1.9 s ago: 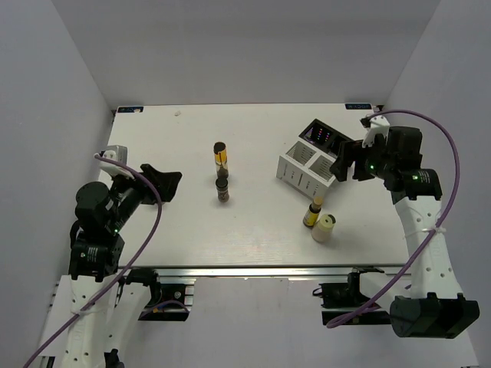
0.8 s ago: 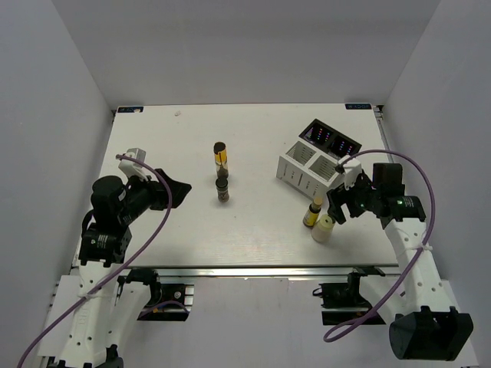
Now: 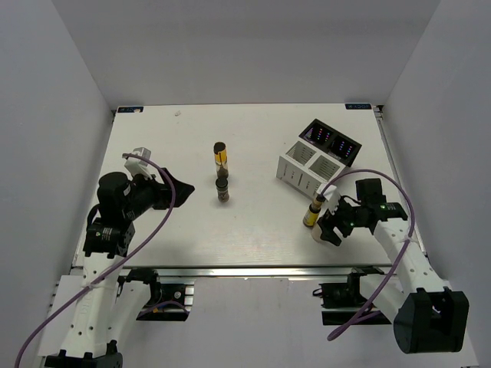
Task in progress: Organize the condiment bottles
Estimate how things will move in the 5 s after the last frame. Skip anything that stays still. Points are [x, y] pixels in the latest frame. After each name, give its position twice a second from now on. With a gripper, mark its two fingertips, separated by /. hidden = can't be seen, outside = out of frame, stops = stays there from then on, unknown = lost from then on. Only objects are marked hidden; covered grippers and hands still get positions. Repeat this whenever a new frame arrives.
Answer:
cream bottle with yellow cap: [323, 228] [324, 231] [324, 226] [311, 186] [306, 137] [319, 121] [323, 120] [323, 120] [321, 128] [317, 135] [316, 137]
robot's left gripper: [175, 187]/[193, 186] [176, 187]/[193, 186] [178, 185]/[195, 185] [180, 185]/[197, 184] [180, 180]/[196, 180] [176, 184]/[193, 183] [174, 188]/[192, 186] [175, 188]/[193, 186] [176, 187]/[193, 185] [176, 187]/[194, 184] [205, 187]/[214, 187]
robot's right gripper: [321, 236]/[331, 219] [319, 228]/[326, 216] [323, 235]/[325, 220] [311, 202]/[312, 186] [298, 126]/[308, 117] [313, 112]/[325, 107] [317, 113]/[329, 108] [316, 115]/[327, 109] [313, 126]/[325, 121] [312, 129]/[326, 122] [313, 124]/[315, 122]

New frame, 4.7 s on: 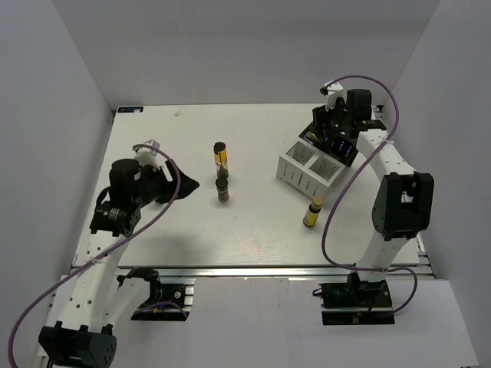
small black-capped spice jar: [222, 189] [222, 189] [222, 189] [222, 189] [223, 189] [242, 172] [281, 144] hidden hidden hidden hidden
robot's left gripper: [182, 186]/[198, 183] [207, 191]/[226, 192] [209, 185]/[229, 187] [216, 181]/[229, 182] [215, 183]/[230, 185] [224, 176]/[236, 178] [272, 117]/[285, 119] [294, 138]/[306, 141] [295, 144]/[307, 148] [297, 153]/[309, 157] [299, 148]/[316, 154]
robot's right gripper: [312, 129]/[325, 123] [303, 152]/[309, 139] [303, 189]/[310, 176] [304, 187]/[312, 175] [305, 188]/[313, 175] [310, 180]/[313, 177] [320, 167]/[320, 167] [329, 162]/[329, 162] [330, 164]/[330, 164] stops

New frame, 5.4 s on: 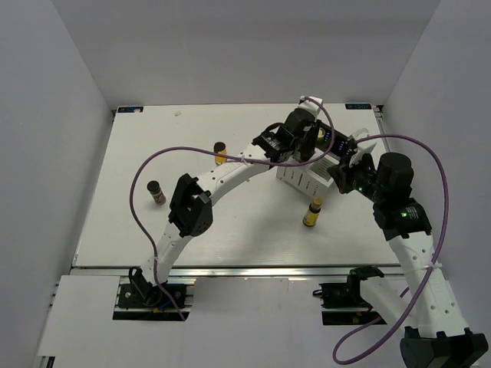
small black-capped brown spice jar: [156, 192] [156, 192] hidden [156, 192] [159, 189] [192, 184] [268, 160] [292, 147] [295, 149] [295, 152] [295, 154]
robot's left gripper: [303, 137]/[314, 141] [214, 146]/[233, 144] [149, 225]/[172, 212] [145, 205]/[167, 193] [152, 190]/[163, 185] [180, 184]/[192, 180] [258, 160]/[270, 161] [284, 139]/[296, 141] [286, 144]/[298, 147] [284, 145]/[296, 150] [281, 145]/[300, 152]
robot's right gripper: [328, 168]/[328, 168] [295, 188]/[301, 179] [283, 193]/[287, 186] [283, 191]/[289, 183] [285, 189]/[291, 182] [293, 176]/[293, 176] [308, 160]/[308, 160] [325, 157]/[325, 157] [326, 161]/[326, 161] stops

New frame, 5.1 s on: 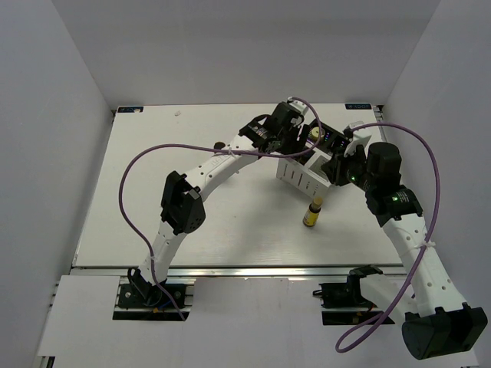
robot's left gripper: [281, 144]/[301, 151] [285, 144]/[302, 149] [291, 140]/[308, 144] [279, 122]/[302, 125] [217, 143]/[245, 146] [185, 180]/[212, 178] [182, 190]/[209, 187] [178, 194]/[205, 190] [177, 196]/[204, 192] [172, 200]/[199, 194] [173, 201]/[200, 195]
robot's right gripper: [323, 165]/[328, 164] [320, 167]/[327, 164] [320, 167]/[327, 164] [311, 177]/[328, 166] [310, 198]/[325, 186] [308, 207]/[321, 197] [312, 213]/[320, 206] [314, 212]/[320, 207] [308, 211]/[320, 200] [305, 208]/[314, 199] [306, 203]/[311, 198]

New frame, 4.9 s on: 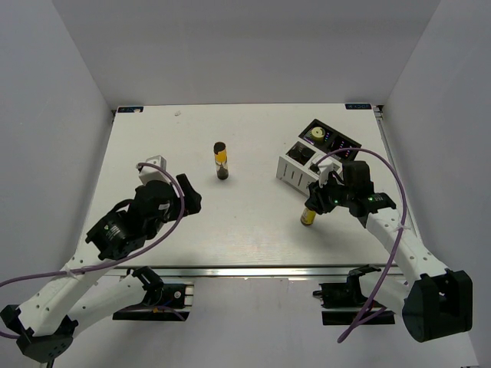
brown bottle with yellow label: [310, 212] [309, 212] [307, 206] [304, 188] [314, 169] [327, 150] [339, 141] [342, 145] [345, 148] [342, 146] hidden
robot's left gripper: [173, 201]/[199, 195] [175, 201]/[201, 195] [179, 202]/[206, 197] [182, 200]/[209, 196] [184, 198]/[211, 195] [185, 197]/[211, 194] [186, 196]/[212, 193] [187, 197]/[214, 193] [189, 196]/[216, 193] [191, 194]/[217, 191] [199, 178]/[224, 177]
robot's right gripper: [306, 203]/[311, 198] [305, 204]/[310, 199] [304, 206]/[309, 201] [302, 183]/[308, 177] [302, 148]/[309, 143] [321, 134]/[328, 130] [343, 122]/[351, 120] [343, 128]/[351, 126] [338, 136]/[352, 131] [341, 119]/[354, 113] [307, 146]/[308, 145]

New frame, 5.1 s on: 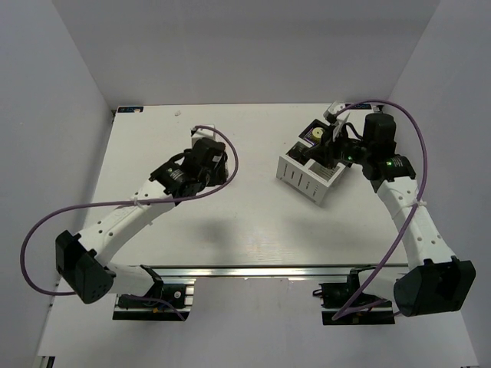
tall glass bottle with gold band: hidden [221, 160] [221, 160] [228, 159] [251, 157] [289, 145] [321, 152] [321, 156] stops
robot's left gripper: [203, 174]/[221, 173] [205, 159]/[230, 159] [206, 153]/[229, 154] [216, 153]/[228, 153] [229, 151]/[241, 153] [281, 135]/[295, 139] [311, 147]/[323, 151] [312, 147]/[331, 154] [309, 136]/[330, 143] [258, 155]/[275, 159] [251, 167]/[269, 169]
robot's right gripper: [305, 152]/[306, 151] [298, 166]/[306, 157] [299, 166]/[307, 158] [299, 169]/[307, 161] [308, 162]/[308, 162] [334, 144]/[334, 144] [351, 143]/[351, 143] [352, 147]/[352, 147] [343, 151]/[352, 149] [333, 158]/[347, 153] [337, 155]/[338, 154]

